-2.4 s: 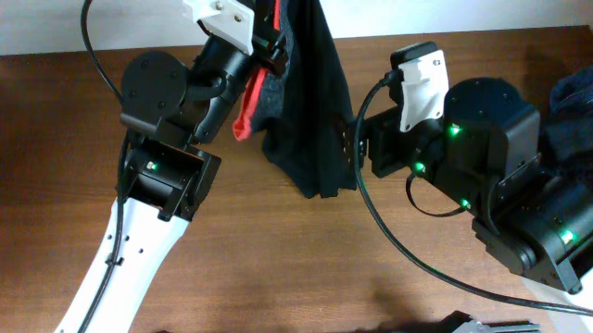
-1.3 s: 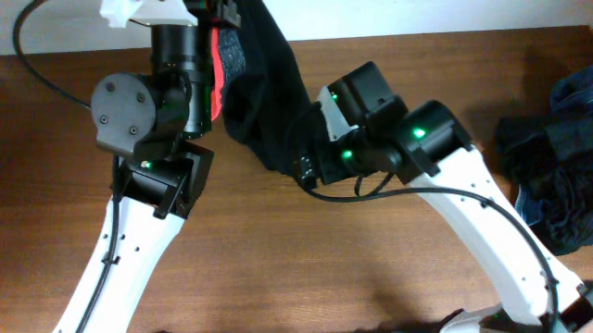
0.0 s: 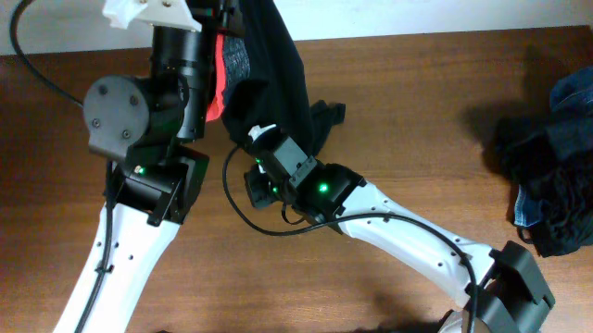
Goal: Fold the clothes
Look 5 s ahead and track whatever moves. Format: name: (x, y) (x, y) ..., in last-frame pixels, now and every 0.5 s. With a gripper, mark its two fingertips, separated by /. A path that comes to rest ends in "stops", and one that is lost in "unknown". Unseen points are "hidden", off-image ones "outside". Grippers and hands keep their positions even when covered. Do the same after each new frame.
black leggings with red and grey waistband: (267, 89) (262, 97) (258, 106) (277, 108) (292, 108) (303, 107) (313, 106) (283, 108) (274, 112) (264, 113) (251, 114)
robot's left gripper: outside outside outside outside outside outside outside outside (198, 23)/(198, 23) (157, 52)/(157, 52) (128, 74)/(128, 74)
robot's right gripper: (250, 175)/(250, 175) (295, 123)/(296, 123) (343, 97)/(344, 97) (345, 133)/(345, 133) (371, 136)/(371, 136) (392, 154)/(392, 154) (392, 154)/(392, 154) (378, 165)/(378, 165) (353, 162)/(353, 162) (329, 136)/(329, 136) (325, 135)/(326, 135)

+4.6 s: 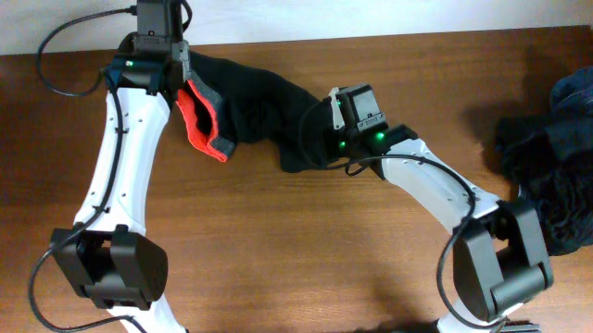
black leggings with red and grey waistband: (261, 113) (248, 115) (246, 117) (237, 117) (237, 117) (237, 117) (234, 121) (230, 129) (233, 138) stops
robot's left gripper: (150, 57)/(150, 57) (130, 77)/(130, 77) (130, 98)/(143, 97) (86, 89)/(126, 83) (190, 104)/(190, 104) (219, 121)/(219, 121) (224, 142)/(224, 142) (199, 181)/(203, 179) (162, 215)/(176, 212) (182, 202)/(183, 202) (194, 142)/(194, 142)
robot's right gripper: (327, 136)/(327, 136) (325, 133)/(325, 133) (325, 133)/(325, 133) (314, 133)/(334, 129) (315, 123)/(325, 121) (319, 120)/(323, 119) (310, 125)/(340, 119) (327, 126)/(364, 122) (350, 116)/(390, 108) (345, 124)/(383, 114) (339, 126)/(339, 126)

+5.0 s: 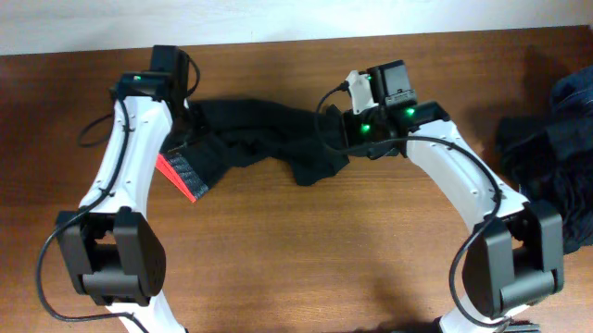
black leggings with red and grey waistband: (233, 138) (233, 138) (232, 138) (239, 138) (252, 138) (259, 140) (260, 154) (260, 154) (260, 154) (260, 154) (247, 158)
robot's left gripper: (194, 142)/(194, 142) (222, 152)/(222, 152) (216, 163)/(216, 163) (210, 172)/(210, 172) (199, 190)/(199, 190) (189, 214)/(189, 214) (174, 224)/(174, 224) (169, 155)/(181, 152) (176, 153)/(188, 150) (180, 157)/(191, 154) (154, 173)/(165, 169)
robot's right gripper: (339, 126)/(339, 126) (330, 132)/(330, 132) (332, 137)/(332, 137) (348, 133)/(348, 133) (391, 129)/(391, 129) (399, 121)/(405, 120) (389, 90)/(416, 84) (382, 116)/(410, 114) (383, 141)/(417, 140) (377, 137)/(412, 138) (375, 121)/(415, 121)

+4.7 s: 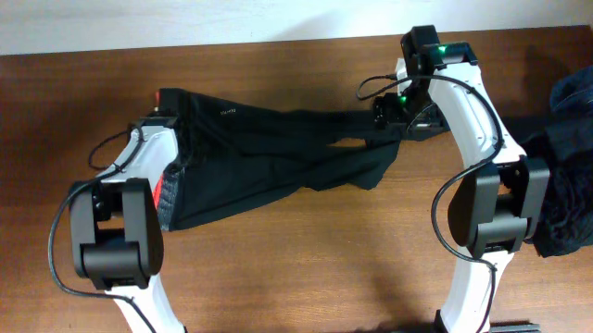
black leggings with red and grey waistband: (260, 154) (238, 160) (216, 165) stops
robot's left gripper: (177, 164)/(188, 161) (132, 181)/(143, 176) (128, 168)/(139, 163) (138, 169)/(150, 165) stops
robot's right gripper: (376, 127)/(414, 128) (374, 120)/(415, 120) (376, 120)/(412, 120) (386, 118)/(386, 118) (380, 125)/(380, 125) (376, 104)/(376, 104) (392, 105)/(392, 105) (386, 122)/(386, 122) (382, 138)/(382, 138) (379, 117)/(379, 117) (394, 111)/(394, 111)

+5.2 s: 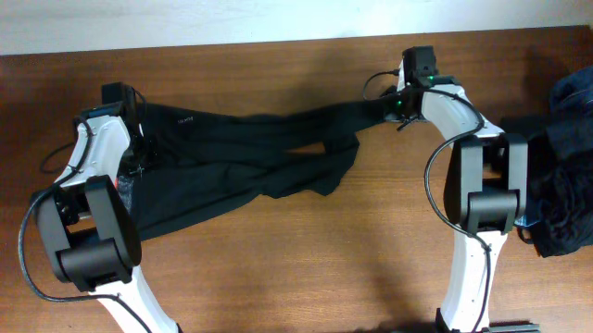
black leggings with red and grey waistband: (221, 163) (221, 163) (221, 163) (221, 163) (221, 163) (222, 163) (223, 164) (229, 165) (242, 167) (247, 169) (247, 169)
robot's left gripper: (140, 173)/(152, 169) (132, 176)/(160, 166) (132, 173)/(165, 161) (150, 157)/(150, 157) (164, 181)/(164, 181) (166, 188)/(166, 188) stops
robot's right gripper: (395, 114)/(395, 114) (405, 94)/(426, 96) (364, 159)/(385, 161) (322, 192)/(341, 188) (322, 186)/(342, 185) (322, 177)/(339, 181) (326, 182)/(338, 187) (346, 183)/(346, 184) (370, 180)/(370, 180) (374, 173)/(403, 173) (376, 154)/(407, 161)

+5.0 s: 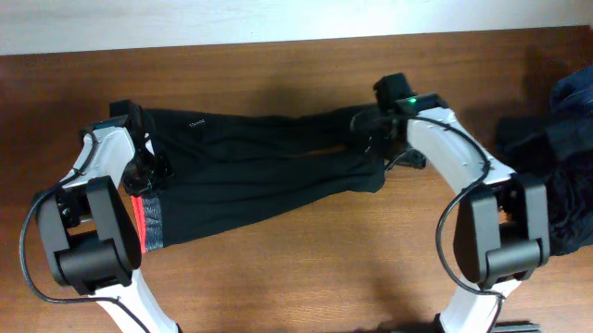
black leggings with red and grey waistband: (247, 169) (247, 169) (245, 169) (242, 170) (238, 170) (233, 171) stops
robot's right gripper: (376, 154)/(407, 161) (368, 155)/(395, 164) (361, 160)/(386, 168) (375, 166)/(375, 166) (346, 143)/(346, 143) (265, 169)/(267, 168) (265, 182)/(300, 157) (322, 143)/(359, 138) (306, 156)/(339, 156) (294, 156)/(323, 158) (296, 151)/(324, 157)

